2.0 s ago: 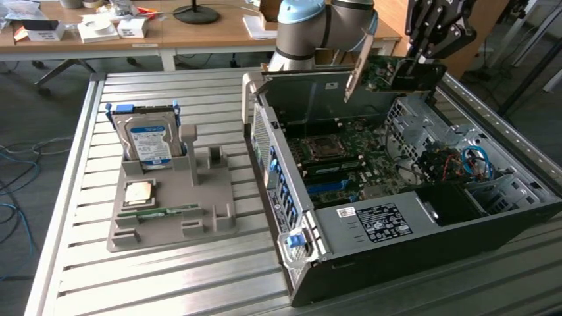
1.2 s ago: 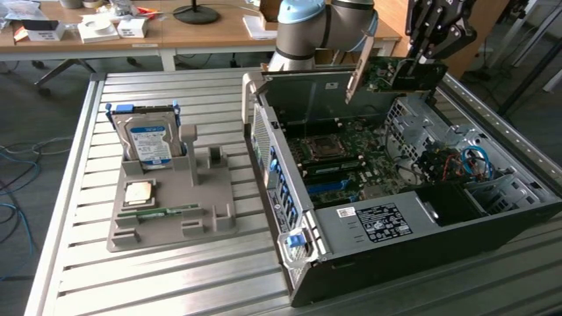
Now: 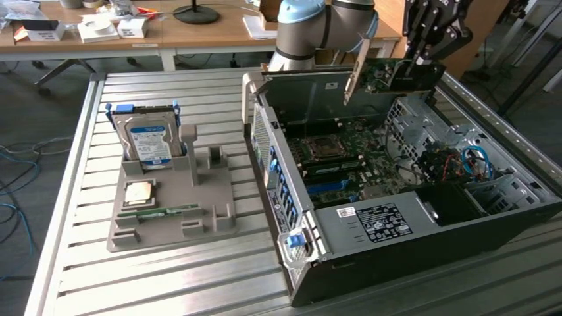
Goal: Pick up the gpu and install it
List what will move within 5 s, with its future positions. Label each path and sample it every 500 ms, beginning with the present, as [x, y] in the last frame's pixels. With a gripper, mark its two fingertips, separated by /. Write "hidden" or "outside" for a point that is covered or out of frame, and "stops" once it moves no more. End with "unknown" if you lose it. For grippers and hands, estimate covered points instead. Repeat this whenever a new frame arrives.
graphics card: [397, 75] [394, 76] [393, 77] [393, 78] [391, 81] [390, 83] [389, 84] [388, 86] [387, 88] stops
robot gripper: [410, 74]/[407, 69] [408, 75]/[404, 71] [407, 76]/[404, 71] [406, 77]/[402, 73] [404, 80]/[400, 76] [402, 83]/[399, 78] [401, 84]/[398, 80] [400, 86]/[397, 82] [399, 88]/[396, 84] stops

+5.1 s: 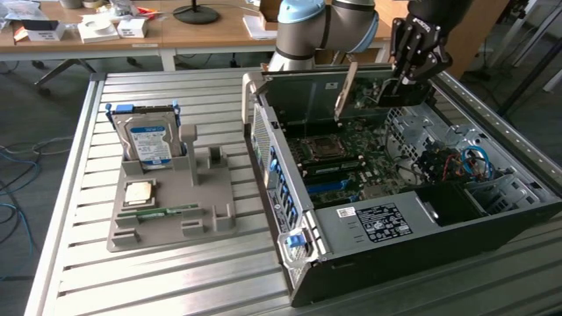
graphics card: [385, 91] [385, 92] [385, 92] [382, 93] [379, 93] [375, 94] stops
robot gripper: [397, 92]/[393, 88] [396, 93]/[393, 89] [396, 93]/[393, 89] [394, 94]/[390, 89] [391, 94]/[387, 90] [387, 95]/[384, 90] stops

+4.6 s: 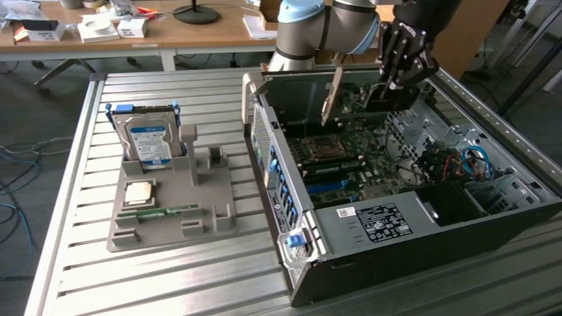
robot gripper: [385, 97]/[382, 93] [385, 98]/[382, 94] [385, 99]/[382, 95] [385, 101]/[381, 97] [384, 102]/[381, 97] [384, 103]/[380, 98] [383, 104]/[380, 99] [383, 104]/[379, 100] stops

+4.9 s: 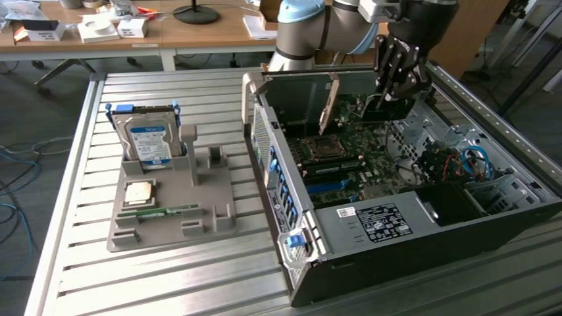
graphics card: [369, 106] [369, 107] [368, 109] [368, 110] [366, 113] [365, 116] [364, 118] [364, 120] stops
robot gripper: [381, 108]/[378, 104] [381, 109]/[377, 105] [380, 110]/[376, 106] [379, 111]/[376, 107] [378, 115]/[374, 111] [376, 118]/[373, 114] [375, 120]/[372, 116] [375, 121]/[372, 117] [375, 122]/[372, 118] stops

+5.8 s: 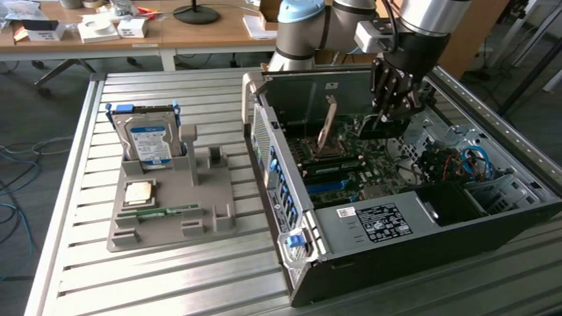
graphics card: [365, 126] [364, 127] [363, 127] [360, 128] [359, 129] [357, 131] [356, 134] [355, 136] [355, 137] [354, 140] [352, 143]
robot gripper: [377, 128]/[374, 124] [376, 130]/[373, 126] [374, 130]/[371, 126] [372, 130]/[369, 126] [371, 130]/[368, 126] [370, 133]/[366, 128] [368, 136]/[365, 132] [367, 138]/[364, 134] [366, 140]/[364, 135] [365, 143]/[362, 138] [363, 146]/[360, 142]

